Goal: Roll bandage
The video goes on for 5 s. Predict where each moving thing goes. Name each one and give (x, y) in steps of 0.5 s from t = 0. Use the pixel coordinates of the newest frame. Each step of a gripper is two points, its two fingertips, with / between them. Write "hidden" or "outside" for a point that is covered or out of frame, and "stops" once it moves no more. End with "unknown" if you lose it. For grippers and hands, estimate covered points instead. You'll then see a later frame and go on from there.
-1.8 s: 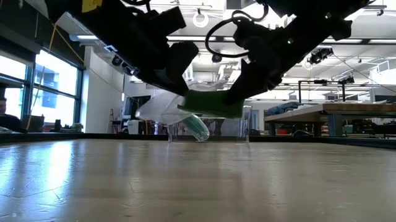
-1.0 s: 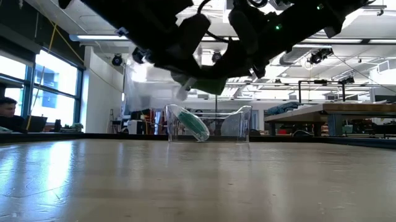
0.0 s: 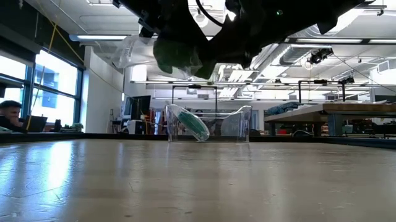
green rolled bandage: (183, 59) (181, 75) (188, 64) (197, 62) (194, 77) (193, 99) (195, 99) (187, 103) (205, 110) (207, 110) (196, 112)
clear plastic zip bag: (158, 56) (162, 88) (192, 81) (205, 76) (196, 72) (199, 86) (201, 86) (197, 90) (210, 93) (211, 92) (203, 93)
robot's left gripper: (205, 46)/(205, 46) (187, 54)/(187, 54) (182, 43)/(182, 43) (189, 38)/(189, 38) (197, 26)/(197, 26) (183, 45)/(183, 45) (183, 45)/(183, 45) (183, 45)/(184, 44) (206, 33)/(211, 27) (227, 39)/(232, 38) (224, 40)/(225, 40)
robot's right gripper: (195, 54)/(195, 55) (196, 41)/(199, 49) outside/(219, 1) outside (200, 35)/(201, 36) (228, 10)/(228, 11) (233, 31)/(227, 33) (232, 40)/(232, 40) (231, 41)/(231, 41) (230, 28)/(230, 28) (235, 36)/(235, 36)

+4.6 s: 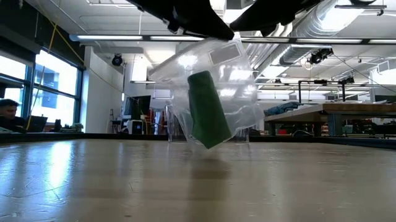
green rolled bandage: (207, 110) (194, 113) (194, 113) (191, 113) (165, 116) (165, 116) (169, 112) (172, 108) (188, 108) (208, 109) (209, 107)
clear plastic zip bag: (210, 92) (202, 94) (202, 94) (199, 94) (172, 98) (170, 98) (175, 95) (179, 91) (193, 91) (210, 92) (213, 93)
robot's left gripper: (228, 38)/(231, 37) (224, 40)/(225, 40) (225, 39)/(226, 39) (224, 42)/(224, 42) (204, 53)/(204, 53) (204, 47)/(204, 47) (203, 48)/(204, 47) (185, 42)/(185, 42) (164, 47)/(164, 47) (156, 49)/(155, 48) (210, 52)/(214, 50)
robot's right gripper: (230, 28)/(230, 28) (234, 35)/(234, 35) (235, 32)/(230, 34) (225, 38)/(225, 38) (231, 39)/(231, 39) (216, 34)/(214, 34) (204, 43)/(204, 43) (214, 52)/(214, 52) (239, 41)/(239, 41) (245, 40)/(245, 40) (243, 38)/(243, 38)

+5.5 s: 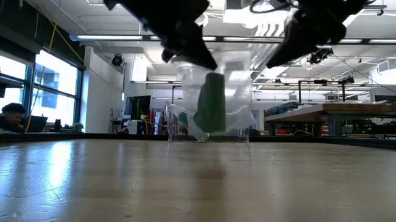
green rolled bandage: (211, 104) (216, 112) (218, 120) (214, 125) stops
clear plastic zip bag: (216, 94) (219, 106) (218, 117) (211, 121) stops
robot's left gripper: (213, 70)/(213, 70) (212, 66)/(212, 66) (210, 95)/(211, 95) (173, 72)/(180, 70) (131, 65)/(132, 63) (120, 46)/(119, 43) (116, 49)/(116, 47) (107, 47)/(107, 47) (100, 42)/(100, 42) (99, 47)/(99, 47) (99, 52)/(99, 52)
robot's right gripper: (263, 62)/(262, 61) (291, 82)/(290, 81) (292, 79)/(292, 77) (294, 79)/(294, 77) (323, 77)/(322, 77) (314, 27)/(314, 27) (312, 30)/(312, 30) (332, 4)/(332, 4) (337, 3)/(337, 3) (314, 26)/(314, 26) (303, 67)/(303, 67)

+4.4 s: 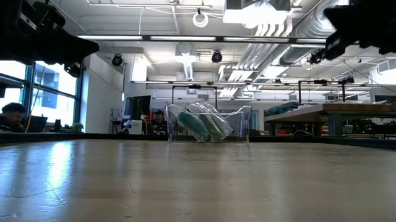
robot's right gripper: (330, 8)/(330, 8) (303, 57)/(303, 57) (303, 77)/(303, 77) (311, 50)/(311, 50) (321, 47)/(321, 47) stops

